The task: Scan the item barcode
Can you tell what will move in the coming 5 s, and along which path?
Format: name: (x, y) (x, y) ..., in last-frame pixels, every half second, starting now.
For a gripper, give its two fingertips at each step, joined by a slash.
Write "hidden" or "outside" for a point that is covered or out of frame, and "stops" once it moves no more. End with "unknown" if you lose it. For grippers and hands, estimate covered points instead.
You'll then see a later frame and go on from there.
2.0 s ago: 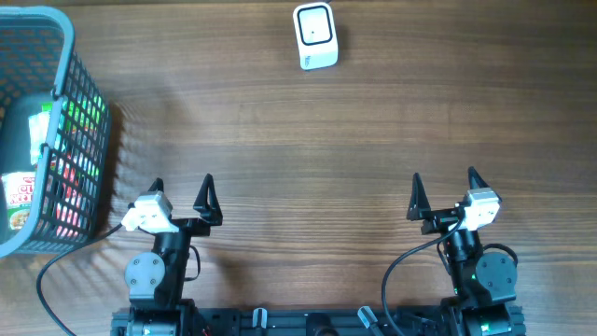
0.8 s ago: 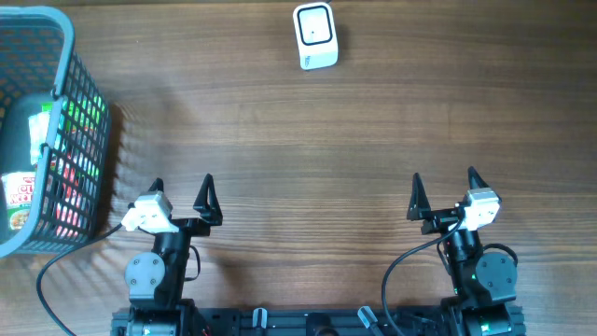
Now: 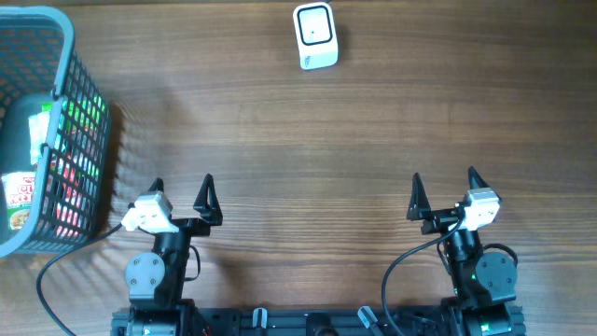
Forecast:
robot's left gripper: (162, 179)/(207, 176) (162, 179)/(207, 176) (162, 179)/(207, 176) (158, 179)/(203, 174) (142, 192)/(196, 184) (65, 131)/(126, 104) outside outside/(38, 169) (8, 216)/(51, 189) (13, 207)/(54, 180) (21, 209)/(56, 179)

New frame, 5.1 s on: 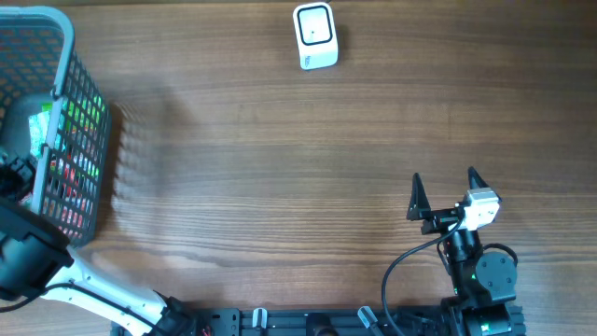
cup noodles: (21, 198) hidden hidden (203, 143) (268, 166) (271, 167) (274, 167) (284, 166) (298, 163) (303, 163) (309, 163)
robot's left gripper: (25, 208)/(55, 182) outside (19, 88)/(66, 65) (210, 129)/(246, 123) (252, 169)/(292, 168) (251, 142)/(276, 142) (237, 170)/(238, 170) (261, 172)/(261, 172) (273, 169)/(281, 167) (277, 165)/(286, 163) (291, 160)/(321, 157)

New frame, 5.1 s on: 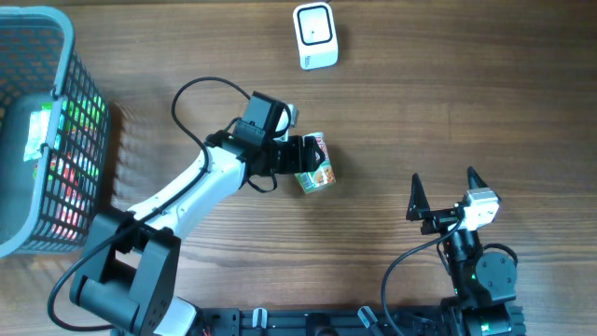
cup noodles: (311, 163) (317, 160) (322, 158) hidden hidden hidden (275, 168) stops
green snack bag: (67, 142) (67, 142) (67, 142) (67, 142) (67, 142) (67, 142) (67, 142) (67, 142) (67, 140) (41, 126) (14, 83)
light teal packet: (43, 134) (43, 134) (43, 134) (43, 134) (43, 134) hidden hidden (43, 134) (45, 131) (25, 104) hidden
robot's left gripper: (290, 161)/(323, 158) (305, 171)/(336, 175) (310, 168)/(339, 167) (275, 164)/(302, 168) (261, 180)/(288, 185) (263, 158)/(307, 166) outside/(30, 13) outside/(28, 106) (40, 143)/(76, 121) (40, 123)/(43, 121) outside

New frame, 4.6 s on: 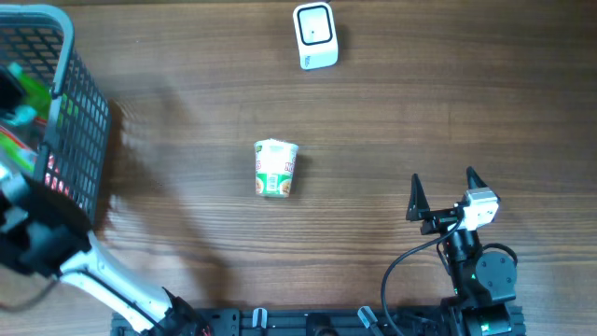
cup noodles: (275, 168) (275, 168) (275, 168) (290, 170) (314, 172) (319, 173) (319, 173) (319, 173) (319, 173) (325, 173) (326, 173)
green snack bag: (32, 122) (9, 73) (161, 139) (232, 174) (261, 175) (265, 174) (263, 176) (263, 179) (263, 179) (267, 182) (266, 185)
light teal packet: (18, 96) hidden (182, 129) (216, 160) (244, 166) (253, 165) (250, 167) (265, 175) (274, 177) (287, 181) (271, 178)
robot's left gripper: (10, 101)/(14, 99) outside (161, 114)/(165, 112) (215, 173)/(218, 171) (246, 172)/(262, 163) (243, 170)/(262, 164) (246, 173)/(256, 169) (260, 168)/(260, 168) (248, 158)/(293, 159) (253, 189)/(287, 188) (245, 147)/(291, 146)

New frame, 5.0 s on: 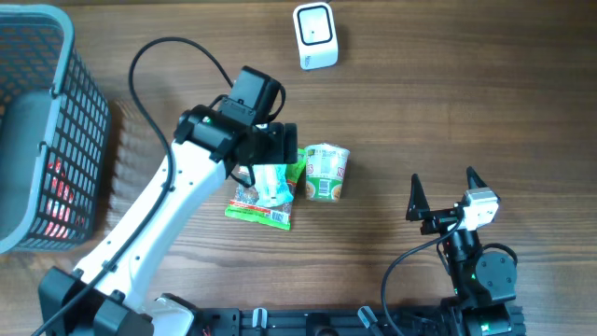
long red stick packet: (56, 189) (56, 189) (64, 196) (68, 203) (59, 202) (52, 200) (51, 201) (50, 201) (47, 197) (30, 176) (95, 144)
small red and white packet: (59, 218) (59, 218) (65, 220) (72, 221) (72, 213) (71, 208) (71, 208) (71, 208) (63, 204) (56, 202) hidden
robot's left gripper: (245, 147)/(291, 146) (5, 97)/(52, 53) (23, 208)/(59, 168) (47, 220)/(82, 194) (41, 190)/(51, 183) (33, 209)/(69, 176) (40, 219)/(76, 186) (30, 214)/(67, 179) (48, 222)/(64, 203) outside (38, 71)/(42, 67)

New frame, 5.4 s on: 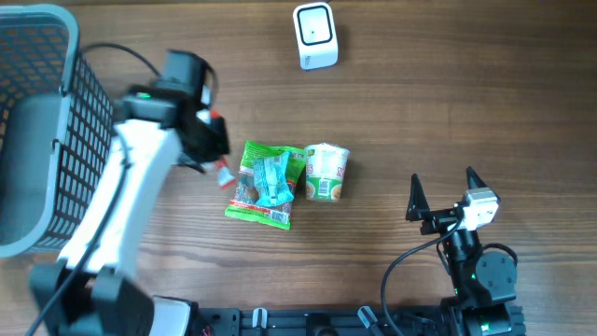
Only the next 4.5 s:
long red stick packet: (220, 150) (236, 166) (249, 178) stops
small red and white packet: (207, 159) (218, 172) (218, 183) (185, 186) (187, 185) (201, 181) (215, 176) stops
robot's left gripper: (208, 150)/(213, 149) (219, 182)/(263, 180) (215, 179)/(260, 177) (151, 157)/(196, 137) (176, 199)/(182, 194) (172, 184)/(175, 181) (202, 182)/(207, 178) (177, 165)/(218, 144) (166, 171)/(210, 151) (207, 147)/(207, 147)

